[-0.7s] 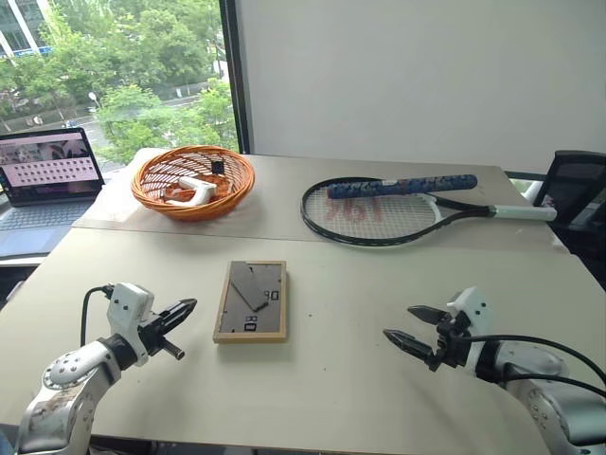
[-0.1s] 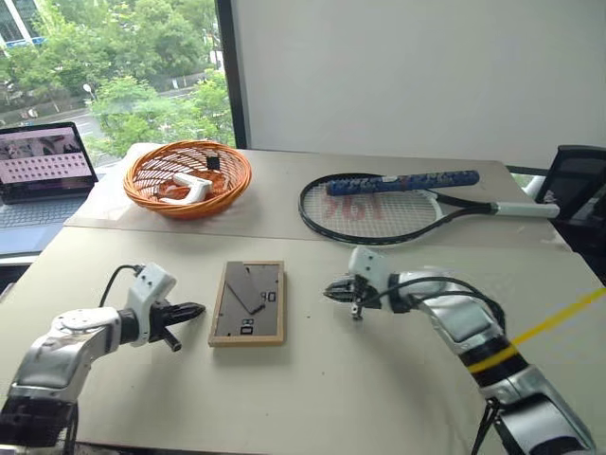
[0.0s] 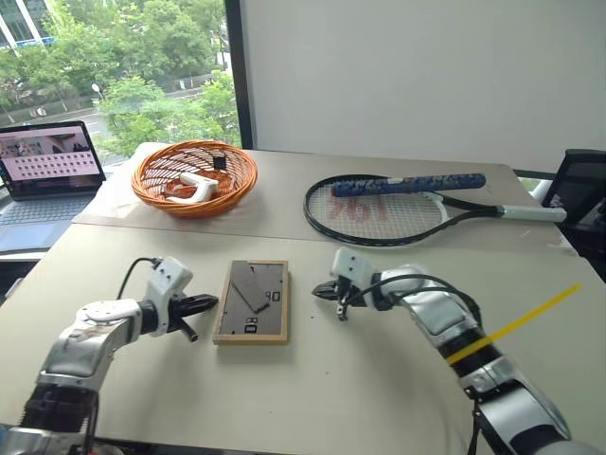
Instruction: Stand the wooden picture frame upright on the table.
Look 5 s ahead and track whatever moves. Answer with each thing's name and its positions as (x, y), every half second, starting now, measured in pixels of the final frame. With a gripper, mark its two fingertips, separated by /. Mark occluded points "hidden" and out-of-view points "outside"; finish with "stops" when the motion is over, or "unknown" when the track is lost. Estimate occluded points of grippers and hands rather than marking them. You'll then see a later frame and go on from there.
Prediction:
wooden picture frame: (253, 301) (263, 302) (271, 303) (267, 304) (267, 302) (271, 297) (276, 285) (289, 275) (292, 271) (289, 264) (285, 258)
left gripper: (219, 300)/(214, 303) (228, 300)/(223, 304) (238, 296)/(233, 300) (240, 297)/(228, 304) (251, 307)/(232, 319) (272, 311)/(258, 321) (281, 309)/(274, 313) (292, 301)/(285, 304) (294, 295)/(286, 300) (289, 284)/(281, 292) (284, 272)/(276, 284)
right gripper: (312, 293)/(314, 289) (316, 306)/(319, 302) (325, 311)/(328, 307) (328, 312)/(330, 309) (312, 323)/(314, 319) (303, 317)/(306, 313) (312, 281)/(316, 276) (301, 265)/(310, 249) (298, 258)/(307, 249) (310, 235)/(312, 251) (322, 212)/(316, 252)

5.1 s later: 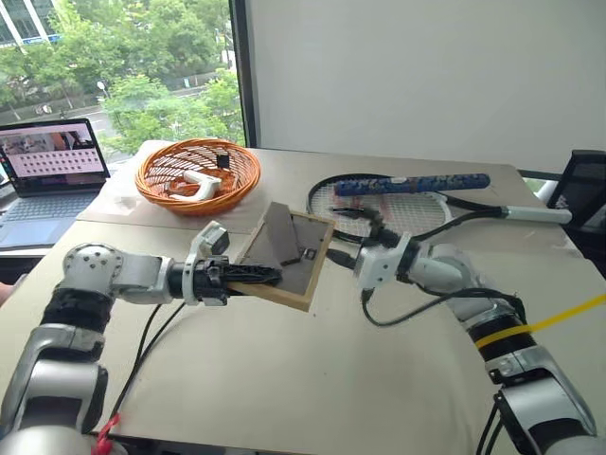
wooden picture frame: (283, 260) (284, 243) (291, 244) (293, 250) (288, 250) (284, 251) (286, 250) (285, 251) (301, 230) (305, 238) (305, 248)
left gripper: (282, 275)/(275, 286) (284, 273)/(277, 277) (290, 278)/(282, 280) (293, 284)/(285, 285) (290, 282)/(282, 284) (286, 282)/(278, 284) (287, 276)/(280, 282) (286, 270)/(275, 284) (223, 246)/(214, 240) (210, 271)/(204, 270) (213, 278)/(201, 272)
right gripper: (330, 209)/(320, 250) (322, 232)/(325, 237) (313, 243)/(321, 230) (302, 253)/(310, 231) (294, 267)/(304, 234) (325, 241)/(340, 202) (339, 218)/(334, 240) (326, 223)/(321, 250) (334, 217)/(331, 239) (320, 264)/(327, 257) (339, 279)/(349, 267)

